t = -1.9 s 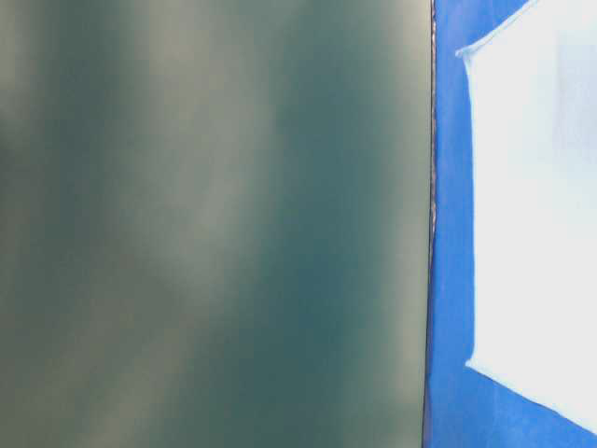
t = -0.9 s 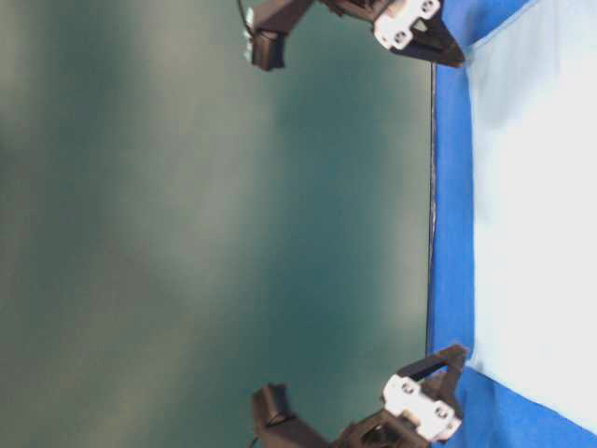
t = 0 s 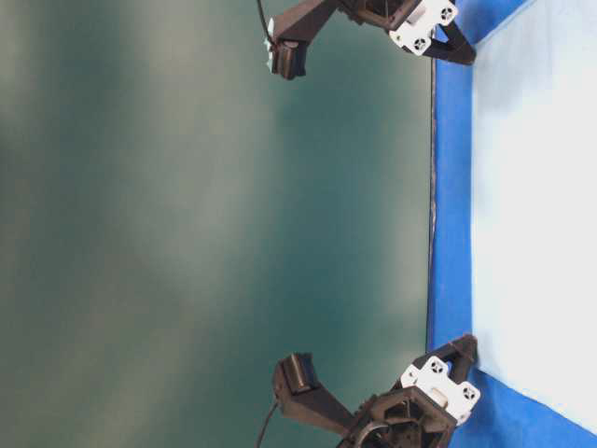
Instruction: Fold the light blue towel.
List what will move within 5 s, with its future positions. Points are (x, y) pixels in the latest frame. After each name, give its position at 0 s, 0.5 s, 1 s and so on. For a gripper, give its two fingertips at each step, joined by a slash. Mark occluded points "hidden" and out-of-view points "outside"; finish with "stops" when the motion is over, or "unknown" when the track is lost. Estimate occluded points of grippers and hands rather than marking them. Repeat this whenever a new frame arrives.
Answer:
light blue towel: (540, 204) (530, 203) (521, 202) (530, 201) (551, 201) (567, 201) (567, 205) (567, 205) (567, 205) (566, 205) (532, 204)
robot's left gripper: (470, 342)/(475, 338) (434, 329)/(439, 326) (411, 328)/(416, 325) (488, 371)/(497, 373) (581, 420)/(593, 429) (592, 414)/outside (508, 383)/(572, 432) (467, 361)/(513, 376) (507, 357)/(552, 361) (551, 379)/(559, 380) (506, 381)/(513, 382)
robot's right gripper: (463, 69)/(455, 60) (424, 63)/(418, 54) (424, 52)/(418, 44) (467, 6)/(461, 2) outside outside outside (492, 1)/outside (551, 24)/(516, 9) (554, 21)/(540, 16) (490, 9)/(479, 4)

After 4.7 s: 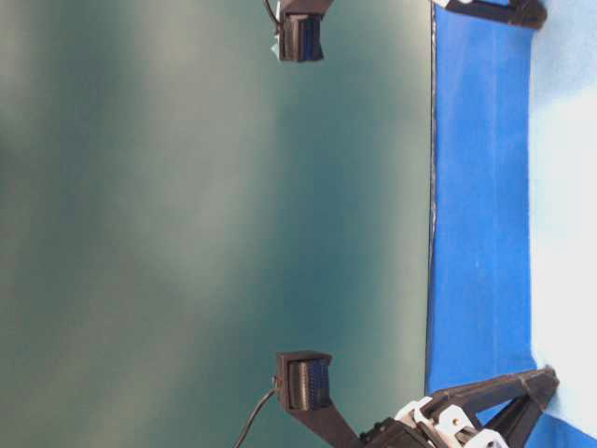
light blue towel: (566, 205) (509, 203) (435, 198) (445, 187) (435, 148) (453, 98) (499, 46) (528, 68) (530, 150) (532, 150) (538, 155)
robot's left gripper: (552, 381)/(561, 383) (434, 369)/(440, 371) (332, 365)/(335, 367) (323, 322)/(327, 329) (292, 119)/(296, 120) outside outside (527, 61)/(539, 57) (575, 170)/(588, 170) (559, 161)/outside (489, 246)/(572, 288)
robot's right gripper: (552, 12)/(539, 8) (418, 4)/outside outside (311, 47)/(310, 39) (300, 153)/(297, 142) (305, 150)/(301, 139) (319, 68)/(315, 59) (390, 161)/(384, 151) (387, 216)/(381, 206) (394, 222)/(377, 197) (358, 204)/(340, 177)

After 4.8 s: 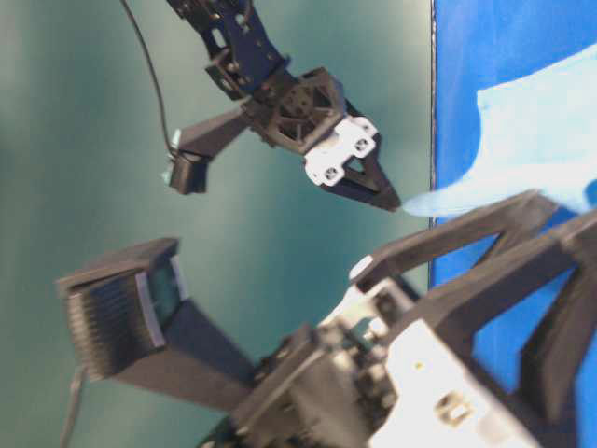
light blue towel: (536, 147) (540, 167) (541, 171) (541, 171) (541, 171) (541, 171) (541, 171) (530, 172) (514, 172) (500, 171) (502, 166)
robot's left gripper: (522, 184)/outside (377, 348)/(411, 420) outside outside (273, 359)/(278, 365) (403, 276)/(427, 247) (462, 259)/(488, 230) (472, 245)/(477, 241) (409, 240)/(413, 236) (369, 244)/(373, 240) (388, 264)/(394, 263)
robot's right gripper: (388, 219)/(368, 191) (315, 137)/(302, 115) outside outside (312, 43)/(309, 30) (444, 117)/(423, 93) (494, 122)/(469, 98) (487, 114)/(477, 104) (436, 105)/(428, 95) (388, 106)/(380, 96) (395, 63)/(386, 57)

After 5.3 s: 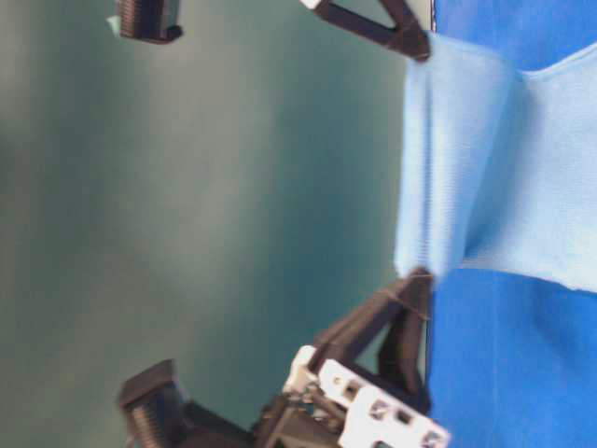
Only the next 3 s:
light blue towel: (504, 162) (556, 165) (560, 164) stops
robot's left gripper: (430, 281)/(437, 282) (542, 301)/(553, 304) (575, 300)/(587, 304) (547, 293)/outside (407, 325)/(460, 359) outside outside
robot's right gripper: (440, 41)/(429, 36) (541, 39)/(526, 36) (557, 30)/(541, 28) (590, 39)/(545, 32) (371, 42)/(361, 40) outside outside

